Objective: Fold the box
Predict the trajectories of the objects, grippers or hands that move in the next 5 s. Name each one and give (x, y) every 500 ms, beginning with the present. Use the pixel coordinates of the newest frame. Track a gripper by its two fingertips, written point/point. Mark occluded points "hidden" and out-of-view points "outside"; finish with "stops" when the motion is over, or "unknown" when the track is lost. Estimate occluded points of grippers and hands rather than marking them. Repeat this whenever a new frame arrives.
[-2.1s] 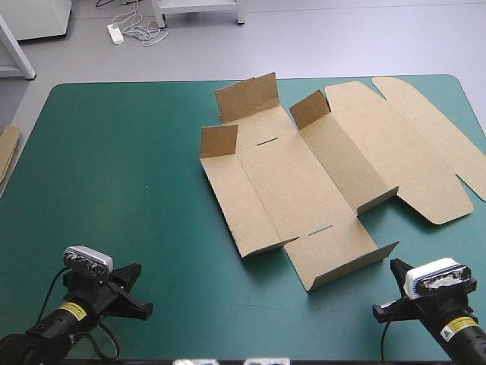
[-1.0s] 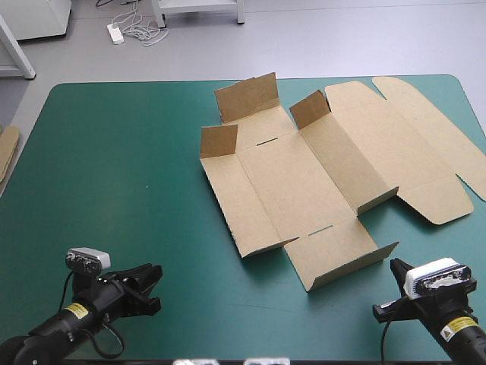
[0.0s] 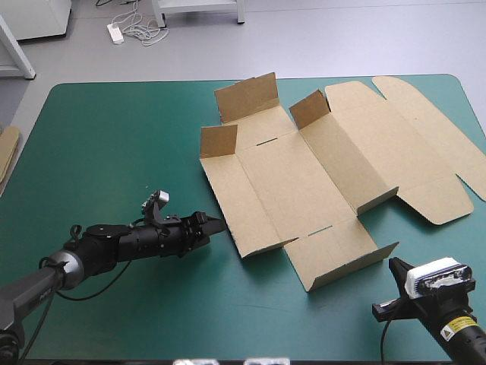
brown cardboard box: (340, 173) (340, 173) (340, 173) (341, 173) (340, 169) (343, 204) (292, 217) (268, 215) (274, 213) (273, 219) (270, 224)
left gripper: (219, 229)/(226, 224) (232, 229)/(240, 222) (244, 229)/(253, 220) (251, 224)/(257, 219) (245, 220)/(249, 217) (217, 212)/(222, 212) (178, 175)/(183, 177) (182, 153)/(185, 158) (209, 139)/(213, 144) (219, 139)/(221, 145) (224, 143)/(225, 149)
right gripper: (390, 261)/(394, 259) (390, 260)/(394, 258) (390, 259)/(395, 257) (390, 259)/(395, 256) (390, 259)/(395, 256) (390, 259)/(395, 257) (391, 260)/(395, 258) (396, 249)/(401, 247) (407, 238)/(412, 236) (414, 235)/(420, 233) (404, 205)/(409, 203)

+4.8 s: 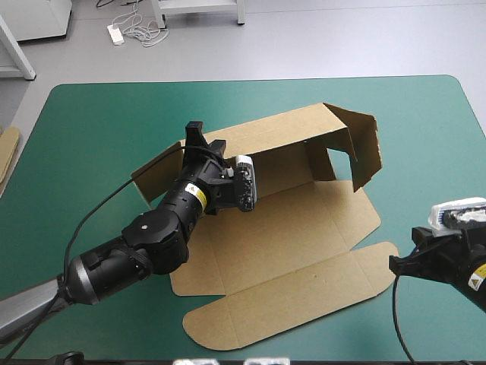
brown cardboard box: (270, 224) (270, 224) (276, 227) (276, 227) (275, 231) stops
left gripper: (222, 141)/(223, 148) (225, 144)/(227, 151) (226, 146)/(227, 153) (225, 148)/(227, 154) (220, 154)/(222, 160) stops
right gripper: (412, 230)/(418, 228) (395, 180)/(400, 177) (365, 132)/(371, 130) (339, 97)/(343, 96) (339, 103)/(344, 102) (332, 109)/(338, 108) (333, 125)/(344, 124) (328, 145)/(341, 147) (323, 165)/(338, 169) (320, 166)/(335, 174) (315, 164)/(332, 176)

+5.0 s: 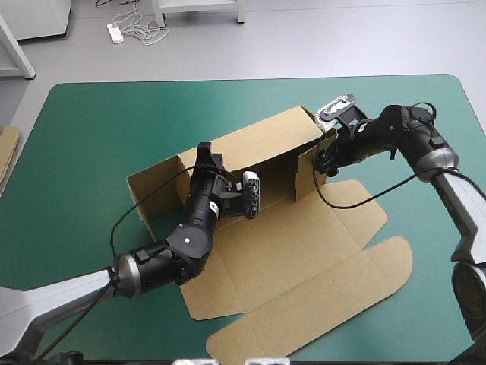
brown cardboard box: (273, 234) (273, 234) (273, 235) (271, 236) (272, 238) (273, 241) (280, 243) (290, 242) (288, 238) (287, 233) (287, 233)
left gripper: (219, 153)/(220, 160) (219, 153)/(220, 160) (218, 152)/(222, 162) (217, 152)/(226, 168) (185, 144)/(196, 158) (146, 135)/(159, 143) (107, 130)/(118, 134) (87, 132)/(92, 133) (94, 134)/(99, 135) (102, 137)/(106, 138) (101, 136)/(106, 136)
right gripper: (314, 164)/(332, 176) (303, 163)/(323, 166) (299, 163)/(316, 161) (305, 165)/(312, 162) (311, 166)/(316, 164) (317, 166)/(323, 165) (334, 165)/(339, 165) (348, 159)/(357, 158) (340, 148)/(355, 146) (332, 138)/(353, 135) (338, 147)/(352, 148)

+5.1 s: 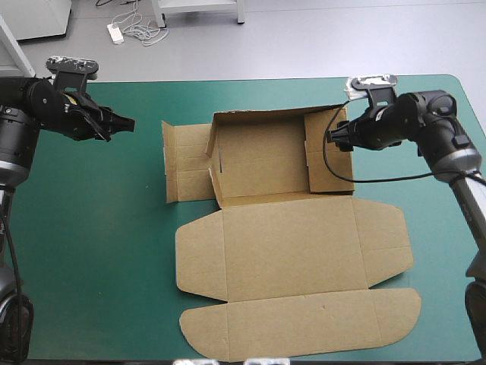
brown cardboard box: (287, 233) (287, 234) (289, 235) (287, 240) (287, 239) (287, 237) (287, 237) (287, 237) (288, 217) (293, 191) (287, 180)
left gripper: (101, 135)/(106, 136) (101, 135)/(106, 135) (102, 135)/(106, 135) (103, 132)/(107, 133) (107, 139)/(111, 139) (109, 143)/(114, 143) (110, 143)/(115, 144) (111, 144)/(115, 144) (110, 135)/(115, 136) (108, 124)/(112, 125) (114, 127)/(117, 130)
right gripper: (339, 148)/(352, 150) (336, 167)/(350, 165) (341, 168)/(356, 168) (345, 176)/(354, 174) (344, 179)/(352, 176) (339, 177)/(351, 174) (334, 173)/(351, 169) (328, 168)/(351, 165) (339, 139)/(352, 137) (352, 108)/(360, 107) (360, 96)/(368, 94)

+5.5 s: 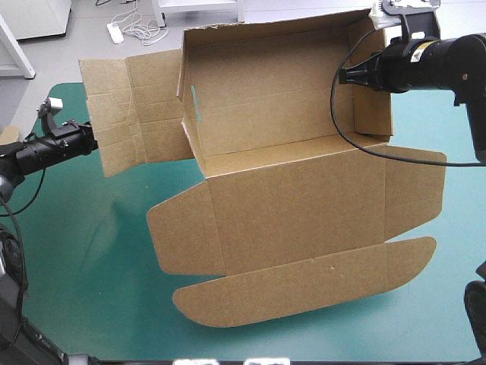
brown cardboard box: (281, 169) (296, 164) (305, 164) (308, 163) (310, 163) (308, 161) (282, 175) (260, 193) (253, 201) (254, 225) (253, 239)
left gripper: (121, 131)/(123, 135) (155, 110)/(157, 114) (181, 100)/(182, 104) (210, 103)/(211, 107) (217, 93)/(225, 98) (221, 87)/(237, 92) (205, 100)/(218, 102) (185, 126)/(193, 126) (177, 132)/(184, 132) (184, 152)/(191, 153) (188, 166)/(196, 168)
right gripper: (369, 82)/(377, 81) (374, 81)/(381, 80) (374, 81)/(381, 80) (376, 81)/(384, 80) (378, 81)/(385, 80) (375, 81)/(383, 80) (351, 91)/(359, 90) (319, 112)/(327, 111) (311, 121)/(318, 121) (309, 145)/(317, 144) (308, 163)/(315, 161)

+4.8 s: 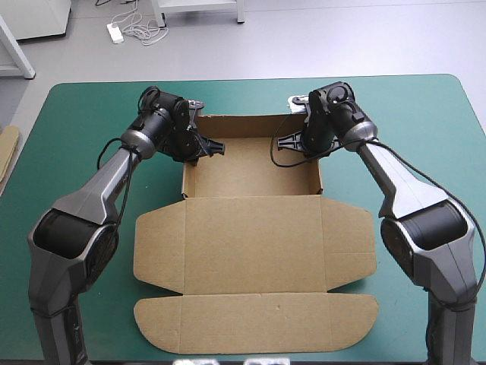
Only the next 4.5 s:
brown cardboard box: (254, 238) (253, 238) (255, 236) (257, 235) (257, 235) (257, 234) (283, 231) (358, 219) (399, 226) (403, 227)
left gripper: (188, 163)/(195, 164) (187, 167)/(197, 169) (186, 153)/(200, 156) (169, 138)/(184, 140) (126, 148)/(139, 151) (91, 208)/(100, 210) (76, 211)/(83, 213) (70, 214)/(76, 215) stops
right gripper: (309, 158)/(317, 157) (307, 165)/(317, 162) (301, 157)/(320, 153) (296, 148)/(324, 144) (301, 160)/(328, 155) (308, 169)/(317, 166) (325, 158)/(333, 155) (421, 158)/(429, 157) (471, 180)/(479, 179) (470, 172)/(484, 173)

